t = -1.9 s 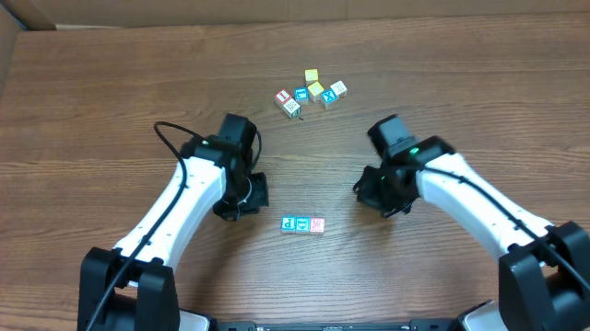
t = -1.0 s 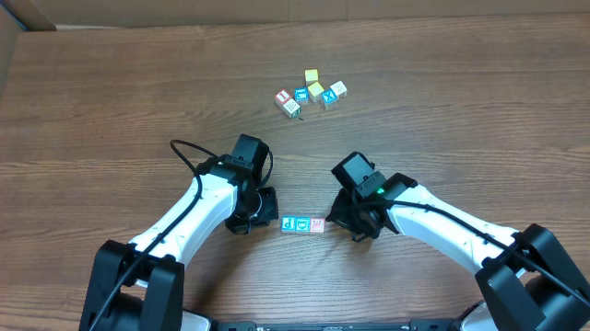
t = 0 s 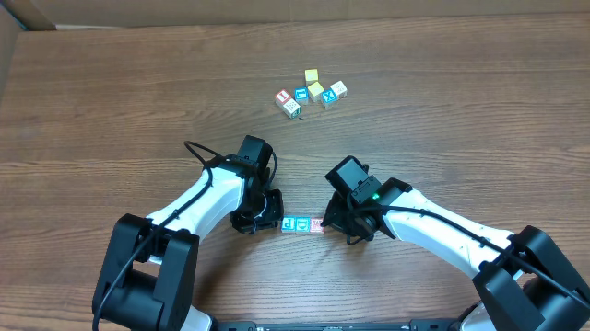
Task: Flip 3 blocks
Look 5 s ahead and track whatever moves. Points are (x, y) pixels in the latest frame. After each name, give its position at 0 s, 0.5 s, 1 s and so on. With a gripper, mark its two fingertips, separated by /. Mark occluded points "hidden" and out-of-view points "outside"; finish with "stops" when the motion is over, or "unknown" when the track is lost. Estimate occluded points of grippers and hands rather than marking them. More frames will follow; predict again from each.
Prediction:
blue P letter block: (289, 224) (289, 224) (287, 222) (286, 217) (285, 214) stops
blue D letter block: (302, 225) (302, 225) (301, 223) (300, 217) (299, 214) stops
red M letter block: (317, 226) (317, 226) (316, 224) (315, 218) (313, 214) stops
robot's left gripper: (273, 225)/(273, 225) (274, 228)/(274, 228) (276, 226)/(277, 226) (277, 218)/(277, 218) (277, 217)/(278, 217) (271, 216)/(276, 216) (276, 214)/(276, 214) (262, 200)/(262, 200) (261, 207)/(261, 207) (266, 206)/(266, 206) (272, 210)/(272, 210)
robot's right gripper: (337, 224)/(337, 224) (332, 227)/(332, 227) (326, 223)/(326, 223) (325, 218)/(325, 218) (325, 211)/(325, 211) (323, 210)/(332, 213) (329, 213)/(329, 213) (350, 204)/(350, 204) (338, 205)/(338, 205) (337, 210)/(337, 210) (334, 210)/(334, 210)

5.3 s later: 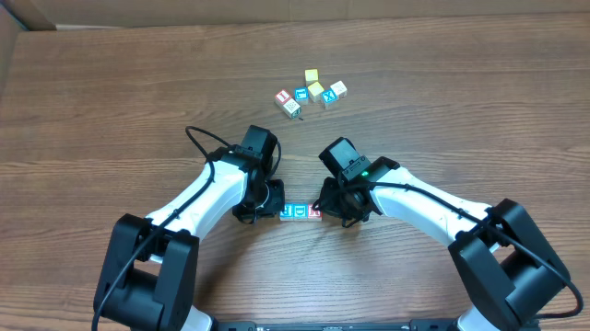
blue P letter block: (287, 212) (287, 212) (286, 212) (285, 212) (284, 212) (286, 207) (289, 201) (292, 195) (294, 189) stops
blue D letter block: (301, 212) (301, 212) (300, 212) (299, 212) (298, 212) (300, 210) (302, 206) (302, 202) (302, 200) (298, 201) (297, 202)
robot's left gripper: (272, 212)/(272, 212) (271, 215)/(271, 215) (272, 214)/(272, 214) (272, 214)/(272, 214) (273, 211)/(273, 211) (277, 204)/(277, 204) (279, 196)/(279, 196) (282, 188)/(282, 188) (286, 178)/(286, 178) stops
robot's right gripper: (331, 209)/(331, 209) (328, 210)/(328, 210) (327, 212)/(327, 212) (324, 214)/(324, 214) (323, 213)/(323, 213) (324, 214)/(324, 214) (324, 213)/(324, 213) (323, 214)/(323, 214) (318, 215)/(318, 215) (310, 222)/(310, 222) (303, 226)/(306, 229)

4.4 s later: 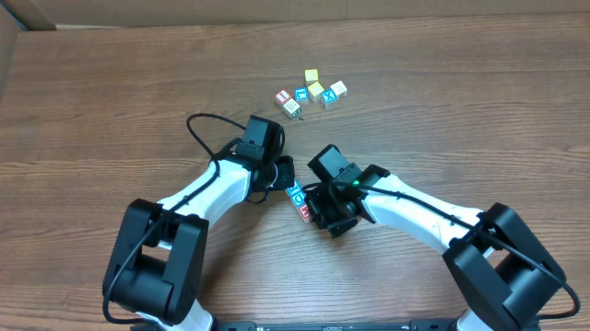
robot's left gripper: (287, 178)/(287, 178) (289, 177)/(289, 177) (289, 177)/(289, 177) (282, 174)/(285, 174) (281, 172)/(282, 171) (290, 165)/(290, 165) (292, 174)/(292, 174) (294, 168)/(294, 168) (270, 168)/(270, 168) (268, 206)/(268, 206) (280, 205)/(280, 205)
robot's right gripper: (312, 220)/(312, 220) (303, 226)/(305, 229) (308, 228)/(308, 228) (310, 216)/(310, 216) (341, 186)/(341, 186) (346, 183)/(346, 183) (349, 189)/(349, 189) (346, 191)/(346, 191) (334, 177)/(334, 177) (316, 178)/(316, 178) (315, 178)/(315, 178)

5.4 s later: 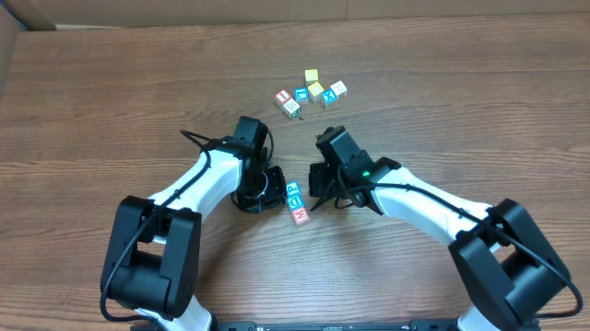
robot's left gripper: (281, 203)/(281, 203) (282, 201)/(282, 201) (281, 202)/(281, 202) (284, 203)/(285, 203) (282, 202)/(282, 202) (276, 187)/(276, 187) (280, 161)/(280, 161) (285, 171)/(286, 171) (289, 175)/(289, 175) stops
robot's right gripper: (316, 180)/(316, 180) (312, 182)/(312, 182) (310, 183)/(310, 183) (307, 186)/(307, 186) (305, 188)/(305, 188) (311, 190)/(311, 190) (326, 204)/(326, 204) (309, 235)/(309, 235) (309, 233)/(309, 233) (303, 230)/(303, 230) (303, 230)/(303, 230)

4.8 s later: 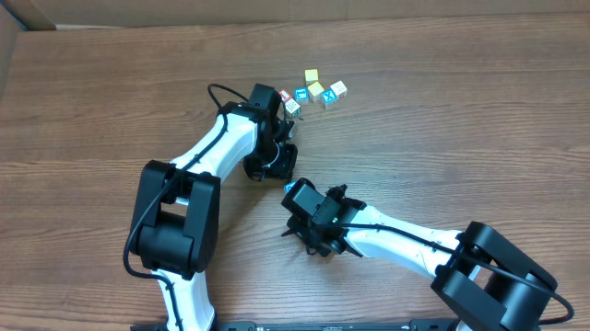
robot's left gripper: (289, 176)/(289, 176) (289, 179)/(289, 179) (292, 176)/(292, 176) (292, 174)/(292, 174) (292, 173)/(292, 174) (270, 133)/(271, 133) (205, 145)/(238, 128) (204, 139)/(239, 120) stops
robot's right gripper: (303, 231)/(303, 231) (301, 228)/(301, 228) (299, 226)/(299, 226) (296, 225)/(296, 225) (290, 227)/(290, 227) (300, 198)/(304, 199) (372, 158)/(413, 167) (384, 154)/(427, 164) (384, 154)/(427, 164) (384, 154)/(427, 164) (394, 136)/(439, 146)

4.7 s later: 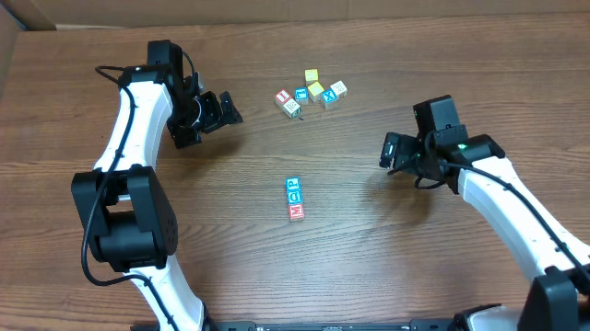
robot's right gripper: (385, 153)/(427, 162) (412, 127)/(459, 138) (483, 168)/(537, 174) (504, 215)/(561, 215) (486, 192)/(551, 179) (444, 191)/(505, 171) (420, 192)/(470, 176) (415, 197)/(463, 181) stops

